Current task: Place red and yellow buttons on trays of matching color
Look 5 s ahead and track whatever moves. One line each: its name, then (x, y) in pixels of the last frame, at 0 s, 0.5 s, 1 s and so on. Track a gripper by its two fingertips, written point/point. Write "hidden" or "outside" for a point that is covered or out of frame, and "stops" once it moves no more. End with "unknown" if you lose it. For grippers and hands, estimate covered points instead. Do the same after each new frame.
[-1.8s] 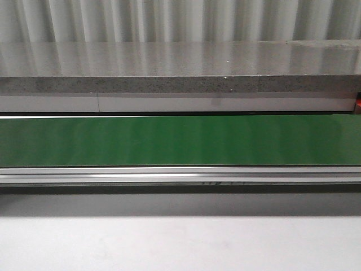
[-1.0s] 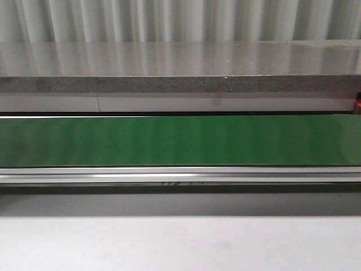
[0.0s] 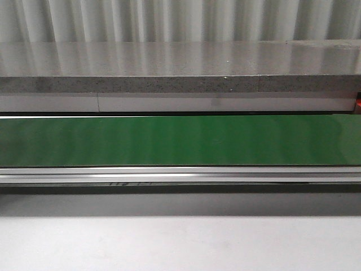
red mushroom button: hidden hidden hidden (3, 121) (14, 119) (39, 119) (63, 118) (86, 118) (109, 118) (132, 117) (155, 117)

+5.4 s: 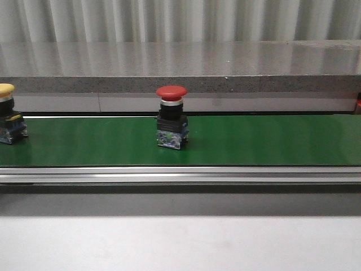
red mushroom button: (172, 117) (195, 117) (219, 117) (245, 117) (269, 116) (292, 116) hidden hidden hidden hidden hidden
yellow mushroom button: (7, 115) (26, 114) (49, 113) (73, 113) (95, 113) (116, 113) (138, 113) (159, 112) (184, 112) (207, 112) (231, 111)
robot's right gripper: outside outside outside outside (284, 63)/(323, 66) (275, 102)/(297, 102) (326, 51)/(351, 54) outside outside outside outside

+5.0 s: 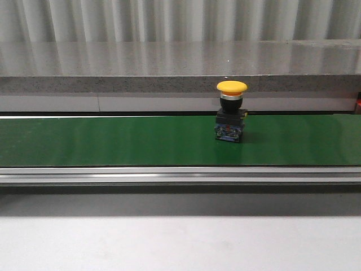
yellow mushroom button: (231, 111) (254, 111) (276, 111) (300, 111) (323, 110) (342, 110) hidden hidden hidden hidden hidden

